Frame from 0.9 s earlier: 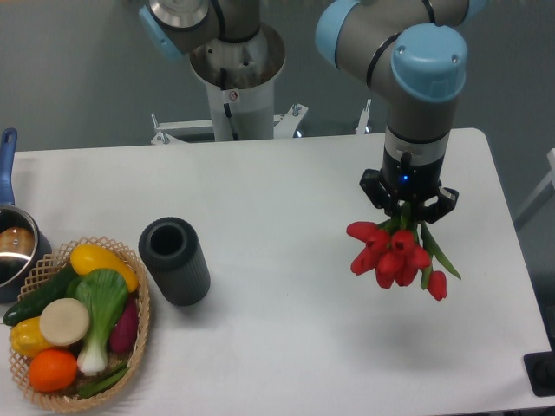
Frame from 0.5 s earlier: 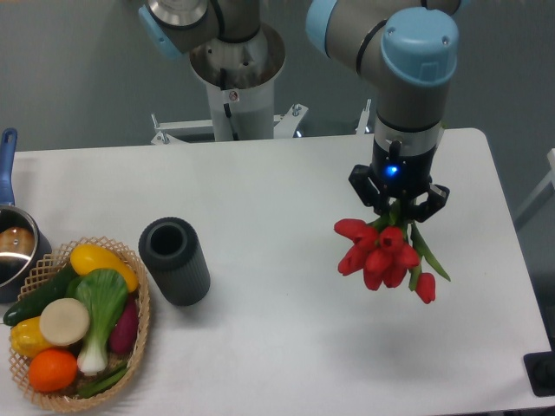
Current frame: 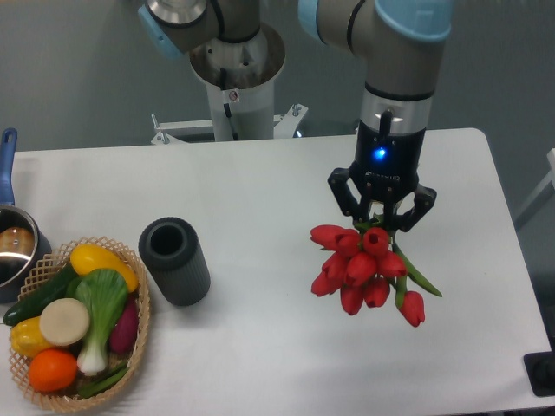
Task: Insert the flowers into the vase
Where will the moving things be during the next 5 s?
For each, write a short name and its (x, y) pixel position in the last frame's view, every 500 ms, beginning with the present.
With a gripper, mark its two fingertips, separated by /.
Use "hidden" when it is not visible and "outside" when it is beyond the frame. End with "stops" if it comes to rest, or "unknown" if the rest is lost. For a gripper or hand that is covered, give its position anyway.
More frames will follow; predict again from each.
red tulip bouquet: (369, 267) (289, 261) (208, 227) (156, 175) (135, 171) (123, 175) (129, 193) (135, 204) (148, 215) (176, 217) (175, 211)
gripper: (373, 244)/(373, 244) (297, 262)/(297, 262) (215, 235)/(209, 230) (164, 191)/(156, 181) (127, 176)/(121, 167) (131, 197)/(125, 188) (138, 214)/(130, 201) (155, 234)/(131, 195) (169, 235)/(137, 186) (210, 219)/(171, 178) (265, 209)/(221, 181)

